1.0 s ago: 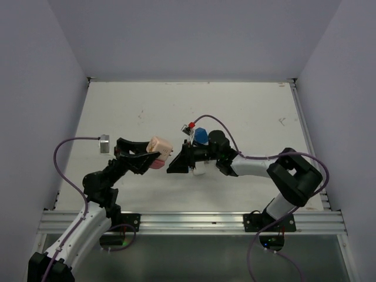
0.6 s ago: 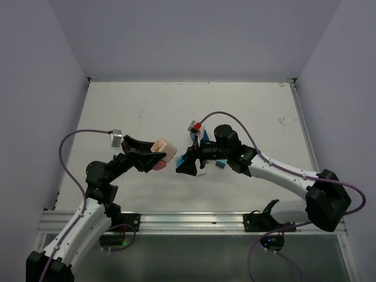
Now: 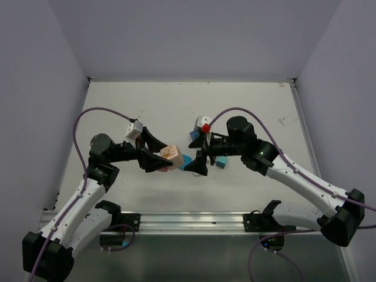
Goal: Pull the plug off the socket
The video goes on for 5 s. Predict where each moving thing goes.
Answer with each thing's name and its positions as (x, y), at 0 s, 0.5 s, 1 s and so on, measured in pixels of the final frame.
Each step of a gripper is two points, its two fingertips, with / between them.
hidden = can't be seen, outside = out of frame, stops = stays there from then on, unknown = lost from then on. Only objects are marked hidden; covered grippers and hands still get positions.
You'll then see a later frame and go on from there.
peach cube socket: (172, 157) (176, 159) (178, 158) (178, 157) (177, 157) (183, 155) (192, 151) (194, 153) (194, 152) (194, 149) (200, 145)
pink flat plug: (163, 166) (167, 167) (168, 166) (168, 165) (169, 166) (173, 162) (178, 156) stops
robot's left gripper: (172, 150)/(172, 162) (179, 154)/(177, 167) (179, 152)/(178, 165) (179, 150)/(178, 164) (179, 151)/(178, 165) (177, 146)/(178, 164) (172, 143)/(177, 163) (177, 147)/(179, 167) (178, 155)/(179, 165) (177, 157)/(178, 161) (177, 158)/(177, 161)
robot's right gripper: (184, 168)/(188, 147) (179, 168)/(179, 146) (180, 171)/(178, 151) (179, 171)/(177, 155) (179, 170)/(177, 157) (182, 173)/(182, 160) (191, 164)/(192, 152) (194, 167)/(193, 154) (193, 165)/(192, 153) (193, 161)/(194, 149) (194, 161)/(196, 149)

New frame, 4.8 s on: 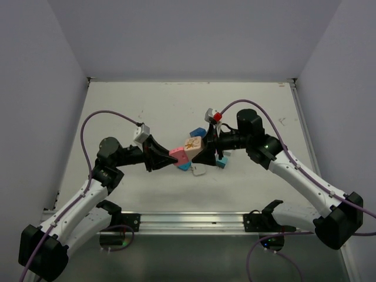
peach cube socket: (194, 147) (208, 140) (219, 133) (230, 138) (239, 143) (242, 149) stops
pink flat plug: (179, 156) (177, 160) (177, 156) (170, 160) (168, 163) stops
robot's left gripper: (177, 156)/(178, 160) (175, 159)/(176, 163) (175, 156)/(176, 158) (169, 162)/(171, 162) (163, 167)/(168, 166) (159, 166)/(171, 163) (144, 149)/(160, 147) (124, 138)/(145, 137) (101, 127)/(125, 125) (46, 120)/(77, 114) (27, 129)/(59, 120)
robot's right gripper: (192, 160)/(194, 148) (203, 153)/(207, 142) (213, 142)/(220, 134) (224, 145)/(235, 142) (234, 149)/(246, 151) (237, 153)/(247, 158) (234, 152)/(244, 157) (236, 151)/(252, 159) (253, 130)/(272, 137) (295, 116)/(323, 123) (308, 129)/(338, 136)

